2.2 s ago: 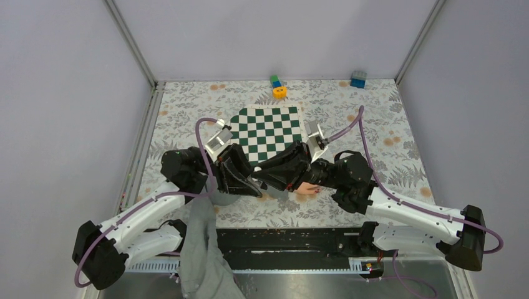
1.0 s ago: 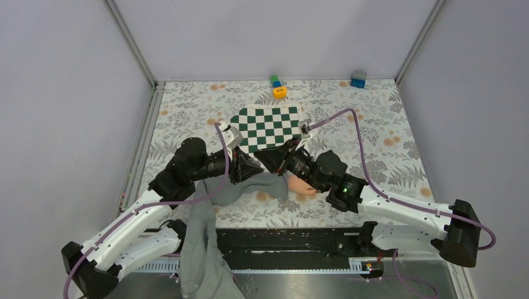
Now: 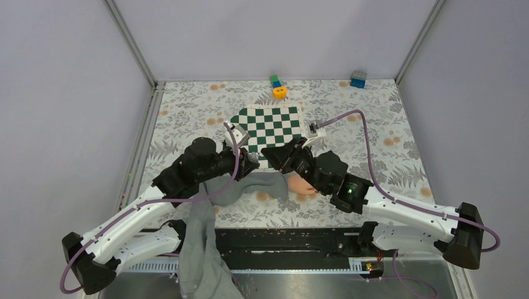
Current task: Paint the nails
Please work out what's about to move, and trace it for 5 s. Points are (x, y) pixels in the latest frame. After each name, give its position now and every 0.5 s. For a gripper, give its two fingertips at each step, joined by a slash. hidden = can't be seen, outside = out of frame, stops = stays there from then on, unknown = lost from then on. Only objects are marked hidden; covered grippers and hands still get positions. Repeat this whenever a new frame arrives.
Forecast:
clear nail polish bottle: (252, 158) (254, 159) (258, 170) (259, 172) (260, 173) (260, 175) stops
white nail polish brush cap: (264, 153) (272, 151) (271, 153) (271, 156) (271, 158) (272, 161) (270, 164) stops
robot's left gripper: (256, 160)/(259, 163) (259, 162)/(261, 166) (266, 174)/(267, 178) (266, 174)/(268, 179) (267, 175)/(268, 180) (268, 178)/(269, 183) stops
robot's right gripper: (263, 149)/(265, 148) (271, 148)/(274, 148) (273, 148)/(276, 147) (269, 157)/(272, 155) (272, 157)/(275, 155) (272, 157)/(275, 155) (270, 162)/(273, 160) stops

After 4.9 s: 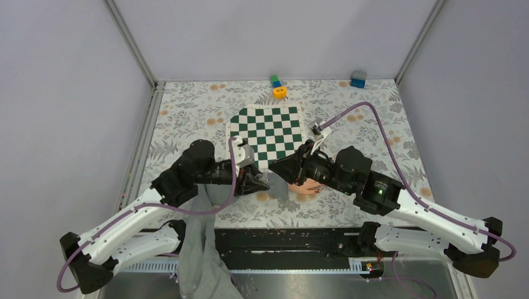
clear nail polish bottle: (261, 178) (261, 178) (261, 178) (261, 179) (259, 180) (256, 176) (253, 171) (254, 172) (259, 175) (266, 189) (262, 195)
white nail polish brush cap: (269, 168) (269, 168) (269, 170) (266, 173) (262, 175) (260, 171) hidden hidden (267, 171) (269, 182) (266, 190)
robot's left gripper: (269, 182)/(270, 187) (270, 182)/(270, 187) (269, 182)/(270, 187) (270, 182)/(270, 187) (268, 183)/(268, 188) (265, 178)/(266, 183) (259, 172)/(261, 177) (260, 173)/(263, 177) (266, 176)/(267, 181) (276, 194)/(274, 199) (273, 203)/(270, 209)
robot's right gripper: (269, 165)/(272, 163) (269, 166)/(272, 164) (269, 167)/(271, 165) (265, 171)/(267, 169) (261, 174)/(264, 171) (258, 170)/(261, 168) (255, 163)/(258, 162) (251, 166)/(262, 165) (265, 165)/(281, 162) (281, 184)/(285, 166) (264, 200)/(263, 180)

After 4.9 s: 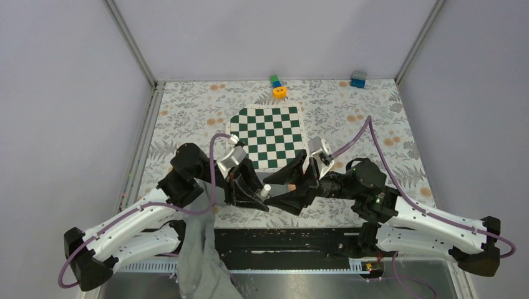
clear nail polish bottle: (262, 195) (261, 196) (262, 192) (262, 188) (260, 182) (249, 170) (247, 167) (248, 165) (259, 176) (260, 191) (260, 195)
white nail polish brush cap: (266, 190) (265, 190) (265, 184) (265, 179) (263, 172) (251, 163) hidden (252, 158) (263, 171) (264, 184) (264, 190)
robot's left gripper: (273, 203)/(270, 208) (272, 204)/(269, 209) (273, 203)/(270, 208) (272, 201)/(269, 207) (270, 184)/(270, 189) (254, 168)/(257, 173) (251, 166)/(254, 170) (253, 163)/(256, 167) (267, 180)/(268, 186) (271, 197)/(269, 203) (271, 203)/(268, 208)
robot's right gripper: (264, 200)/(263, 180) (264, 196)/(263, 181) (262, 195)/(261, 185) (261, 190)/(261, 185) (260, 174)/(261, 170) (249, 159)/(252, 158) (248, 157)/(251, 157) (253, 161)/(268, 157) (284, 176)/(293, 161) (268, 196)/(270, 176) (263, 200)/(264, 181)

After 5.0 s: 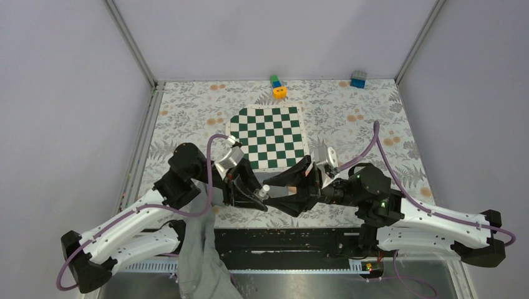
clear nail polish bottle: (260, 196) (259, 197) (259, 196) (259, 186) (251, 172) (246, 166) (248, 168) (258, 179) (258, 194) (257, 198) (255, 201)
white nail polish brush cap: (264, 190) (264, 190) (263, 189) (262, 178) hidden hidden hidden (261, 173) (261, 188) (260, 191) (260, 193)
robot's left gripper: (271, 203)/(268, 208) (271, 204)/(268, 210) (270, 204)/(267, 209) (269, 191)/(268, 196) (261, 171)/(263, 175) (252, 166)/(255, 170) (256, 162)/(258, 166) (269, 186)/(268, 192) (268, 203)/(265, 208) (268, 207)/(265, 212) (267, 208)/(264, 214)
robot's right gripper: (263, 200)/(263, 182) (258, 198)/(258, 187) (257, 194)/(257, 188) (256, 182)/(257, 177) (250, 161)/(253, 159) (246, 156)/(250, 155) (250, 154)/(267, 151) (268, 181)/(278, 159) (263, 203)/(262, 176) (255, 203)/(253, 186) (250, 197)/(250, 191)

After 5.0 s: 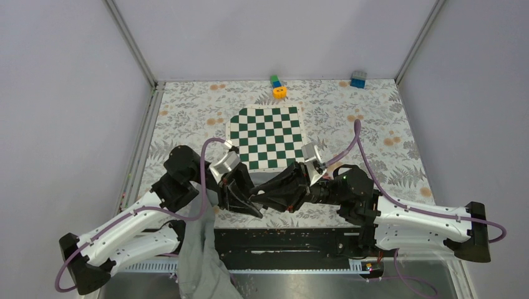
clear nail polish bottle: (255, 201) (255, 192) (243, 168) (243, 165) (251, 177) (259, 190) (256, 205) (253, 207) (251, 203) (244, 184) (238, 165)
white nail polish brush cap: (260, 193) (260, 183) hidden hidden hidden (259, 182) (256, 198) (255, 200) (253, 195) hidden hidden
robot's left gripper: (267, 208)/(264, 214) (268, 195)/(266, 201) (255, 165)/(258, 169) (250, 163)/(254, 167) (258, 165)/(261, 169) (269, 194)/(267, 200) (266, 211)/(262, 217) (265, 214)/(261, 220) (264, 211)/(261, 217) (262, 181)/(263, 187) (248, 166)/(251, 169)
robot's right gripper: (250, 197)/(250, 192) (249, 184)/(250, 179) (242, 153)/(246, 152) (240, 153)/(248, 152) (259, 152)/(277, 147) (275, 194)/(277, 170) (261, 215)/(254, 187) (247, 213)/(243, 199) (243, 202)/(241, 197) (240, 172)/(242, 168) (236, 154)/(240, 154)

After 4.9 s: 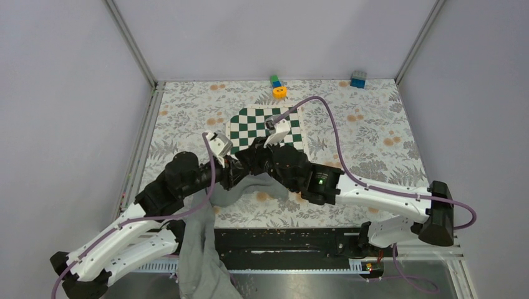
clear nail polish bottle: (237, 165) (243, 165) (252, 171) (259, 186) (256, 194) (254, 200) (253, 198) (252, 190) (250, 179) (249, 167) (251, 164)
white nail polish brush cap: hidden hidden (258, 169) (260, 179) (258, 188) (257, 193) (256, 190) (254, 182) (253, 172) (251, 161) (253, 158)
robot's left gripper: (248, 165)/(251, 168) (251, 163)/(254, 167) (261, 169)/(263, 174) (269, 193)/(267, 198) (266, 206)/(263, 212) (266, 207)/(263, 213) (266, 207)/(262, 213) (266, 188)/(264, 193) (253, 165)/(256, 168) (249, 163)/(253, 166) (256, 163)/(258, 167)
robot's right gripper: (236, 154)/(239, 153) (236, 154)/(251, 151) (271, 166)/(285, 156) (274, 197)/(276, 169) (263, 201)/(261, 173) (252, 203)/(247, 185) (249, 196)/(247, 190) (248, 177)/(248, 172) (241, 153)/(245, 152) (241, 150)/(246, 150) (271, 146)/(285, 144)

